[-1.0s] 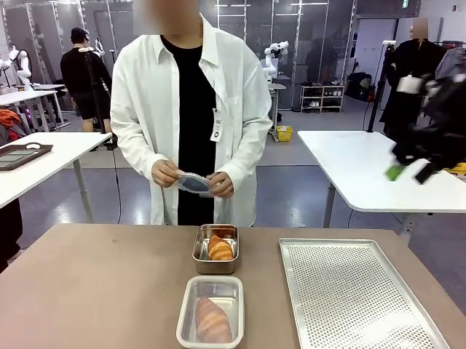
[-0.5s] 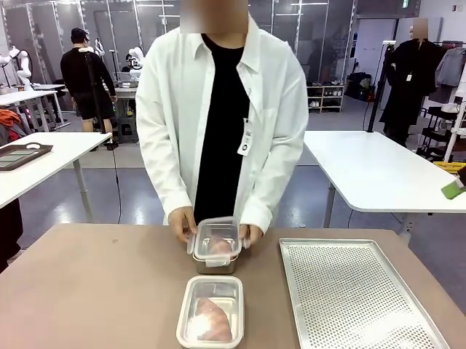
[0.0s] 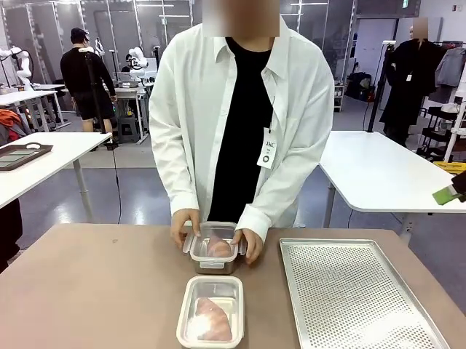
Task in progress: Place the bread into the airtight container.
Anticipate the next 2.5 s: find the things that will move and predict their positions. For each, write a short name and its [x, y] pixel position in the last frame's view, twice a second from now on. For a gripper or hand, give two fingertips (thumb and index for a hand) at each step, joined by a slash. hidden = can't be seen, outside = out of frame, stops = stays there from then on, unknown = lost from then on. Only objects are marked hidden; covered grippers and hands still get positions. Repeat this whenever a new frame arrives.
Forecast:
human hand on the left: [199, 235]/[183, 246] [199, 238]/[191, 248] [201, 257]/[191, 263] [227, 252]/[224, 267] [211, 242]/[210, 257] [185, 229]/[184, 243]
human hand on the right: [233, 243]/[247, 259] [232, 238]/[240, 258] [213, 215]/[217, 227] [216, 221]/[220, 233] [247, 210]/[256, 220] [284, 195]/[299, 201]
robot's right gripper: [458, 197]/[438, 199] [440, 194]/[417, 195] [446, 193]/[423, 193] stops

